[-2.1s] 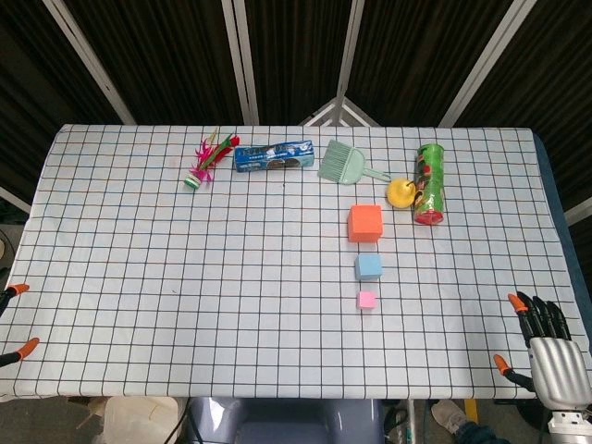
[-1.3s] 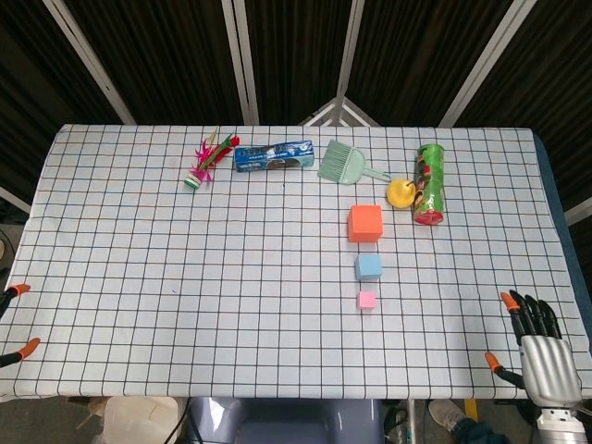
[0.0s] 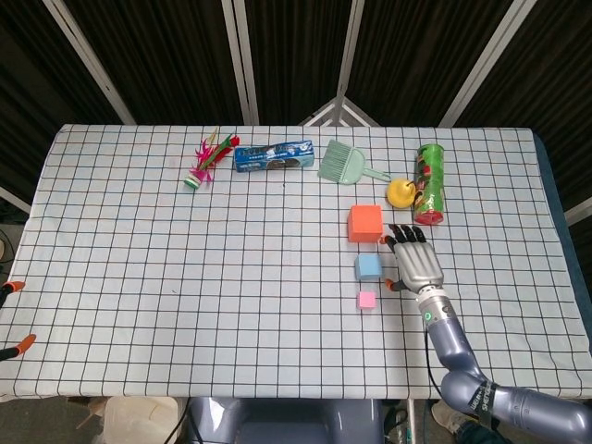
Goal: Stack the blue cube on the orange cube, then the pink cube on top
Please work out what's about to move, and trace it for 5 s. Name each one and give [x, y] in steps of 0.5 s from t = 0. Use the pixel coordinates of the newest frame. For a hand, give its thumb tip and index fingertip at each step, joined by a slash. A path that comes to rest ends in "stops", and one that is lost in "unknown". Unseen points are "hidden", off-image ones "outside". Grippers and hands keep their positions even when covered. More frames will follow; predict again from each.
blue cube: [368, 267] [368, 268] [369, 269] [370, 269] [367, 261] [346, 233] [344, 216] [347, 211] [353, 207] [358, 208] [358, 210]
left hand: [34, 336]/[23, 284] [32, 335]/[21, 283] [32, 334]/[20, 282] [31, 335]/[19, 283] [30, 335]/[18, 283] [27, 333]/[14, 282] [23, 331]/[8, 280] stops
right hand: [388, 281]/[380, 241] [377, 282]/[372, 246] [375, 282]/[372, 254] [374, 280]/[372, 254] [372, 273]/[371, 248] [351, 245]/[350, 219] [349, 228]/[347, 202] [351, 221]/[349, 196] [356, 217]/[355, 192] [362, 218]/[360, 193] [363, 220]/[361, 195]

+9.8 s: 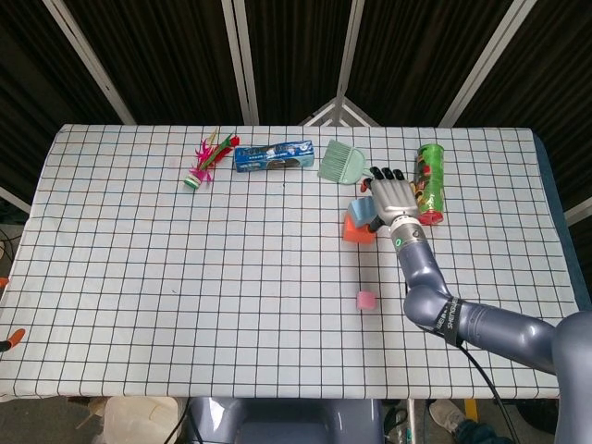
right hand: [370, 225]/[363, 191] [364, 225]/[359, 199] [366, 222]/[363, 196] [368, 222]/[367, 197] [364, 226]/[367, 201] [360, 221]/[366, 196] [363, 222]/[368, 200] [361, 224]/[366, 201] [358, 222]/[365, 199] stops

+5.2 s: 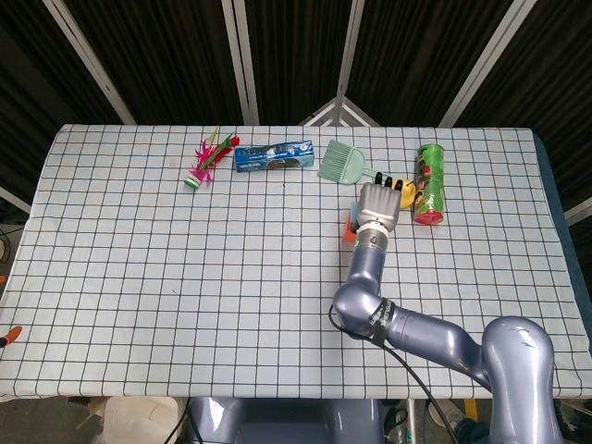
left hand: [20, 327]/[5, 277] [20, 327]/[5, 277] [20, 327]/[5, 277] [26, 329]/[11, 280] [24, 328]/[9, 279] [30, 327]/[17, 278] stops
right hand: [355, 224]/[361, 200] [356, 223]/[364, 197] [358, 227]/[367, 186] [377, 252]/[384, 203] [406, 266]/[408, 220] [407, 327]/[403, 296] [380, 323]/[376, 295] [374, 319]/[370, 290] [368, 315]/[365, 287] [365, 315]/[362, 290] [362, 313]/[360, 292]

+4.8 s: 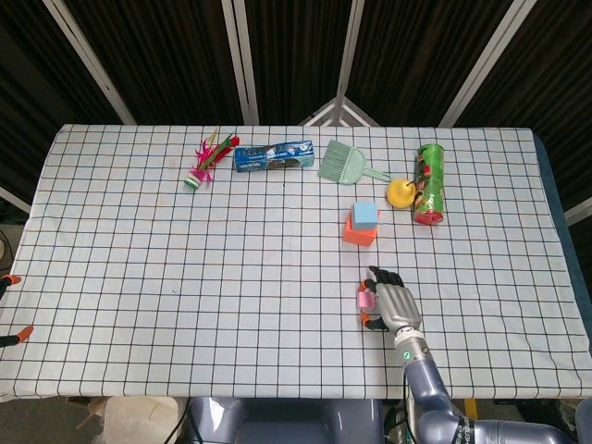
pink cube: [365, 300] [364, 304] [376, 286] [384, 255] [375, 212] [350, 205] [351, 203] [359, 204] [364, 206] stops
left hand: [32, 327]/[20, 278] [32, 327]/[20, 279] [32, 328]/[20, 279] [31, 328]/[18, 279] [27, 327]/[13, 279] [21, 326]/[6, 277] stops
right hand: [364, 313]/[361, 290] [359, 313]/[358, 295] [370, 295]/[370, 276] [379, 266]/[378, 245] [369, 223]/[370, 201] [343, 214]/[344, 194] [344, 211]/[345, 192] [352, 212]/[353, 194] [359, 214]/[360, 195] stops

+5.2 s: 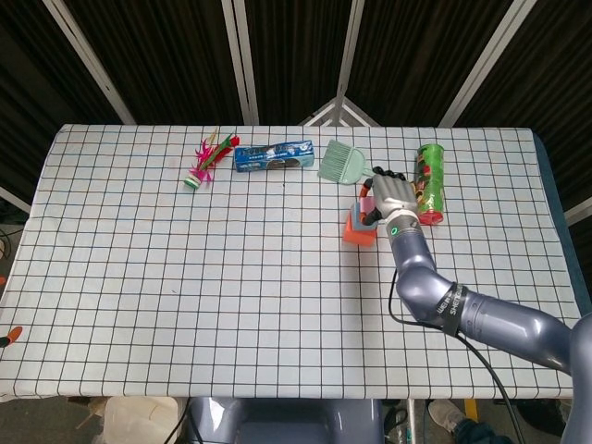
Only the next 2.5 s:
right hand: [363, 214]/[363, 196] [362, 215]/[361, 196] [364, 218]/[363, 190] [373, 231]/[372, 189] [407, 263]/[409, 208] [473, 327]/[485, 270]

